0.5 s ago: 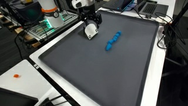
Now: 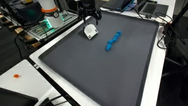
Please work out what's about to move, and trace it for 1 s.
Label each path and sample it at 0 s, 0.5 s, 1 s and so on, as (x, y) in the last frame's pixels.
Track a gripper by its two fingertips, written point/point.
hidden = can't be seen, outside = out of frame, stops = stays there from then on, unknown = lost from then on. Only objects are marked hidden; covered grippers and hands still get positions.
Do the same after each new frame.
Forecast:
gripper: (86, 23)/(97, 24) (91, 16)/(104, 15) (98, 12)/(109, 9)

